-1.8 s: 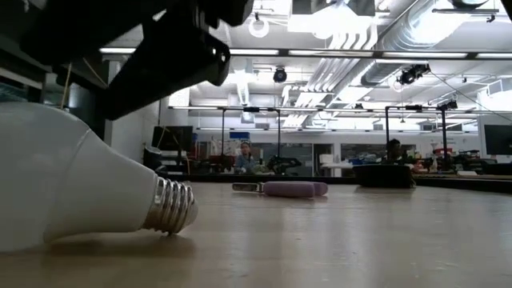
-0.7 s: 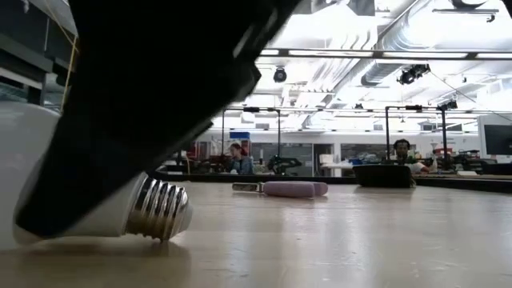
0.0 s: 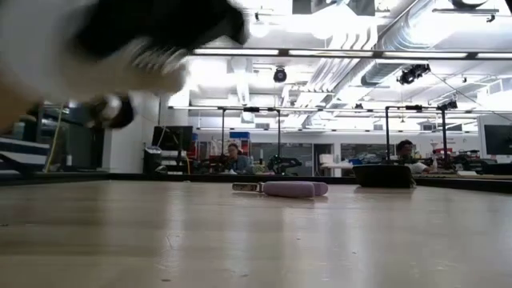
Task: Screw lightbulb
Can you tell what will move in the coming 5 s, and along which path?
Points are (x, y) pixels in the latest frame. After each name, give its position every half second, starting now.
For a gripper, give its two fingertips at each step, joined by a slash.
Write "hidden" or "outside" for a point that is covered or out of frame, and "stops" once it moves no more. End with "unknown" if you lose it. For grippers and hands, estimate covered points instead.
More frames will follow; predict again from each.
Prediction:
white light bulb: (60, 44) (300, 16) hidden hidden hidden hidden hidden hidden hidden hidden hidden
lamp with round wooden base: (20, 92) (120, 107) (128, 138) stops
robot's left gripper: outside (102, 107)/(90, 112) (110, 133)/(90, 133) (111, 93)/(78, 81) outside outside outside outside outside outside outside
robot's right gripper: (121, 56)/(145, 72) (338, 1)/(340, 18) outside outside outside outside outside outside outside outside outside

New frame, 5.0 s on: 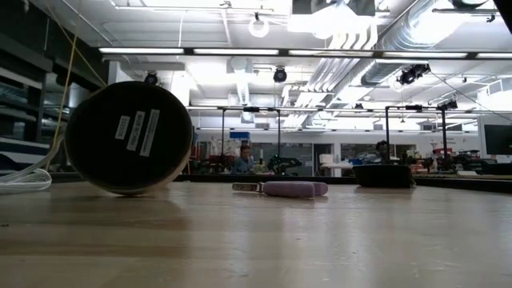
white light bulb: hidden hidden hidden hidden hidden (76, 2) hidden (276, 2) hidden hidden hidden
robot's left gripper: outside outside outside outside outside (102, 5)/outside outside (251, 9)/outside outside outside outside
robot's right gripper: outside outside outside outside outside (209, 22)/(232, 40) (275, 10)/(292, 22) outside/(388, 6) outside outside outside

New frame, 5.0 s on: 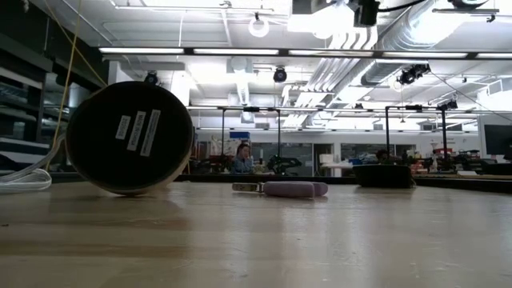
robot's left gripper: outside outside outside outside outside outside outside outside outside (258, 8)/outside (295, 14)/(294, 12)

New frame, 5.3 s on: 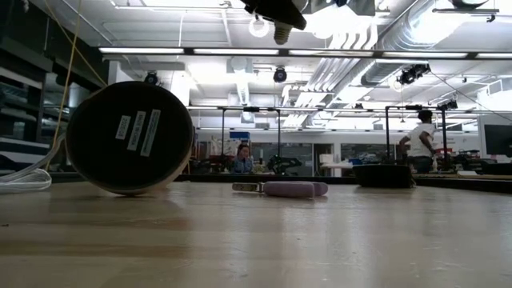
white light bulb: (289, 7) (278, 4) (269, 2) (270, 4) (277, 9) (277, 8) (284, 15) (300, 32) (302, 36) stops
robot's left gripper: (304, 16)/(305, 15) (288, 9)/(289, 5) (282, 20)/(283, 16) (287, 18)/(287, 10) (294, 24)/(292, 16) (296, 22)/(295, 14) (287, 35)/(284, 19) (228, 37)/(226, 15) (150, 87)/(139, 61) (136, 25)/outside (92, 70)/(140, 53)
robot's right gripper: outside outside outside outside outside/(282, 11) outside/(279, 10) (278, 2)/(280, 12) (301, 30)/(302, 38) stops

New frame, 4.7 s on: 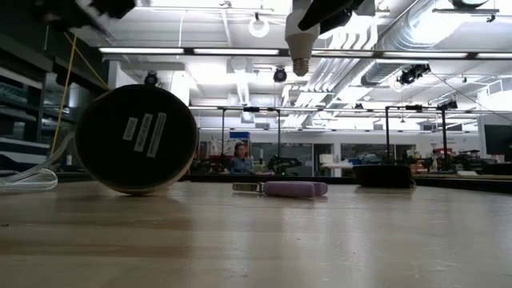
white light bulb: (302, 37) (302, 37) (302, 36) (303, 37) (303, 38) (303, 38) (303, 37) (301, 36) (301, 37) (301, 42) (300, 48)
lamp with round wooden base: (137, 141) (137, 141) (137, 141) (137, 141) (137, 141) (128, 142) (118, 143) (115, 143) (115, 143) (115, 143) (120, 144)
robot's left gripper: (100, 36)/(140, 6) (149, 64)/(182, 42) (164, 11)/outside (128, 53)/(118, 32) (124, 108)/(115, 101) (129, 111)/(125, 108) (110, 110)/(95, 111) (132, 78)/(101, 73) (129, 47)/(138, 26) (90, 60)/(129, 32) (109, 73)/(152, 49)
robot's right gripper: (300, 31)/(301, 40) (299, 30)/(302, 41) (300, 29)/(301, 40) (301, 30)/(303, 42) (300, 30)/(303, 43) (300, 30)/(303, 42) (300, 30)/(303, 42) (298, 28)/(301, 40) (297, 27)/(301, 40) (297, 34)/(302, 45) (294, 43)/(303, 53)

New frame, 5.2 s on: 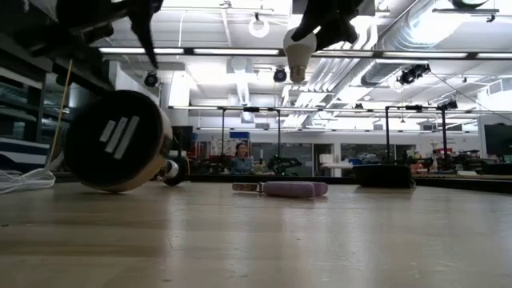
white light bulb: (299, 50) (297, 50) (295, 48) (294, 46) stops
lamp with round wooden base: (122, 144) (128, 144) (128, 144) (128, 144) (128, 144) (128, 144) (128, 144) (134, 145) (148, 147) (154, 147) (154, 147)
robot's left gripper: (112, 84)/(153, 64) (104, 84)/(144, 67) (106, 48)/(132, 19) (122, 78)/(106, 72) (95, 88)/(100, 88) (137, 138)/(137, 138) (141, 178)/(141, 178) (198, 164)/(198, 164) (238, 159)/(238, 159) (192, 102)/(192, 102) (172, 37)/(169, 28)
robot's right gripper: (294, 42)/(303, 54) (292, 41)/(301, 54) (288, 37)/(296, 51) stops

